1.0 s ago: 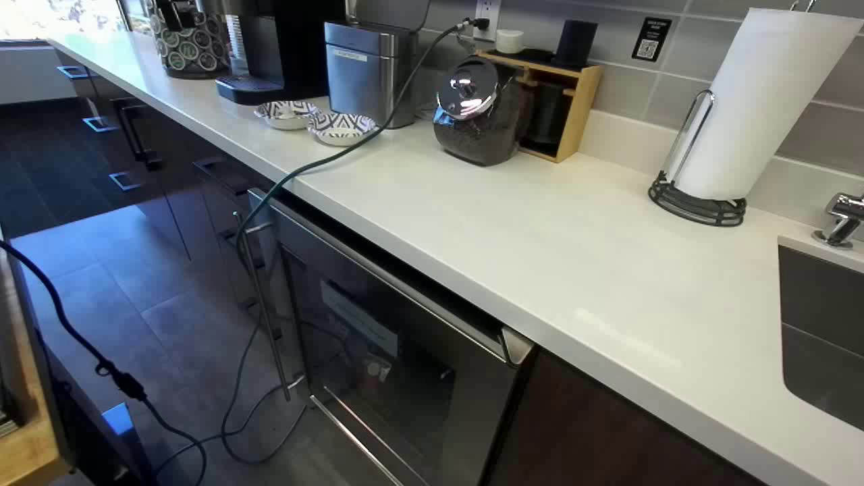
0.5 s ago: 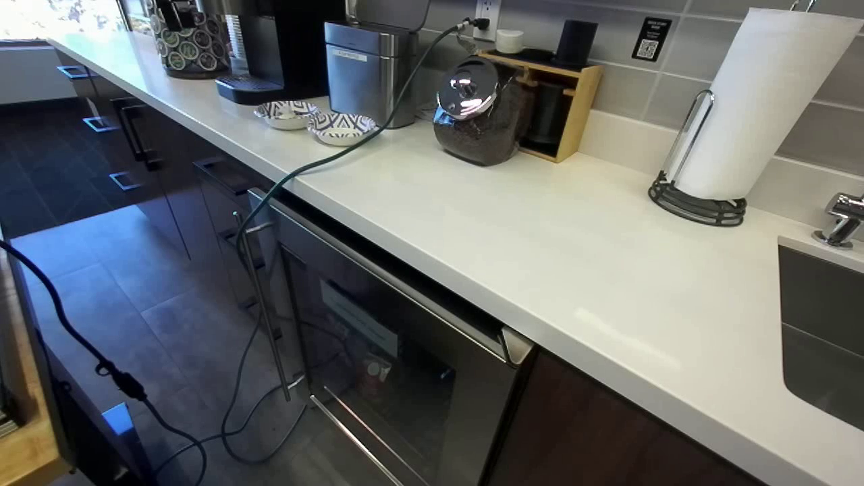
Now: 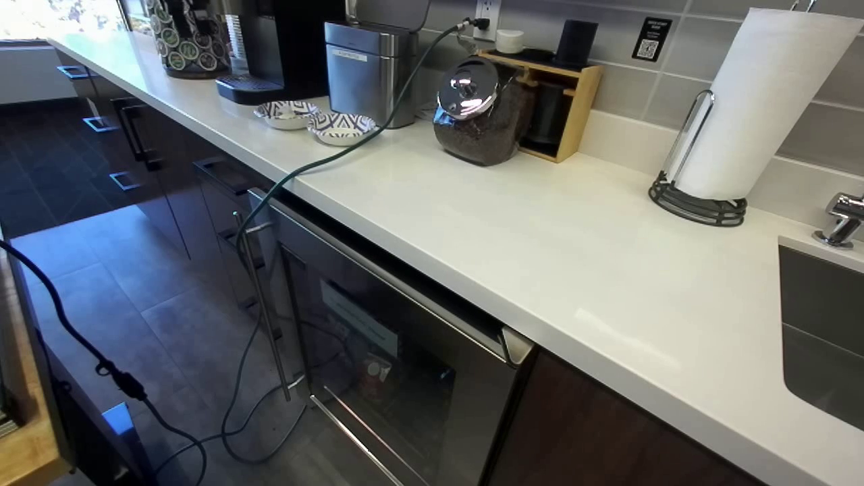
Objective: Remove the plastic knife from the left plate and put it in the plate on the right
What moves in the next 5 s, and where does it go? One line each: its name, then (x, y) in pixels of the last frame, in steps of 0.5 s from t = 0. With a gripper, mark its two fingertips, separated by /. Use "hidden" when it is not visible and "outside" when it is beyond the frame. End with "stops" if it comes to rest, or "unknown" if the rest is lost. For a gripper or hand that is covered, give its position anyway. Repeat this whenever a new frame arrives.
white plastic knife: (283, 115) (283, 115) (283, 115) (283, 115) (283, 115) (280, 117) (279, 117) (279, 117) (276, 116) (275, 113) (273, 86)
gripper: (207, 35)/(189, 37) (253, 77)/(236, 74) (262, 78)/(245, 73) (281, 86)/(261, 69) (281, 108)/(260, 90) (297, 114)/(279, 98) (297, 111)/(280, 96) (290, 115)/(277, 103) (277, 119)/(268, 110) (277, 112)/(276, 111) (282, 90)/(281, 88)

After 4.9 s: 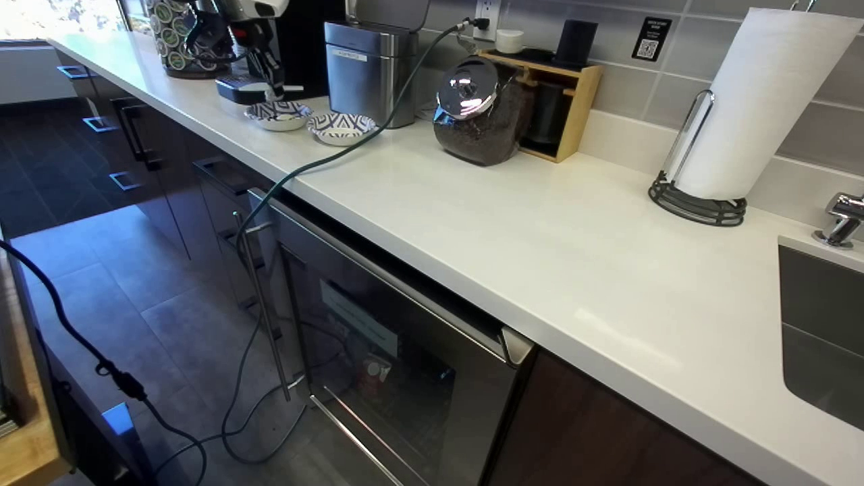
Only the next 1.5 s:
white plastic knife: (269, 88) (304, 78) (322, 93) (326, 121)
gripper: (281, 93)/(279, 92) (315, 83)/(313, 81) (334, 100)/(332, 99) (338, 117)/(333, 111)

